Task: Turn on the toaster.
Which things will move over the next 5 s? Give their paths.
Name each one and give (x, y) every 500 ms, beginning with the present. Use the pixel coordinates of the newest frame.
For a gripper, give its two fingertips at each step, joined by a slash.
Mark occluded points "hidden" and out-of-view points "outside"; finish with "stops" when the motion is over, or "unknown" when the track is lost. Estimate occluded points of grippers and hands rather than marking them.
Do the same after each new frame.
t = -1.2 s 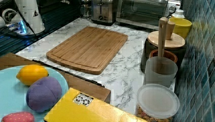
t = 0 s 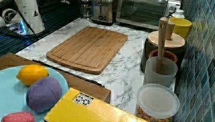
black toaster lever: (100, 4) (100, 4) (100, 4) (100, 4) (100, 4) (100, 4) (100, 4) (100, 6) (100, 8) (100, 11) (100, 12)
robot gripper: outside outside outside outside outside outside (99, 3)/(101, 3) (99, 4)/(101, 5) (99, 7)/(101, 7) (99, 10)/(101, 11) (99, 11)/(102, 11)

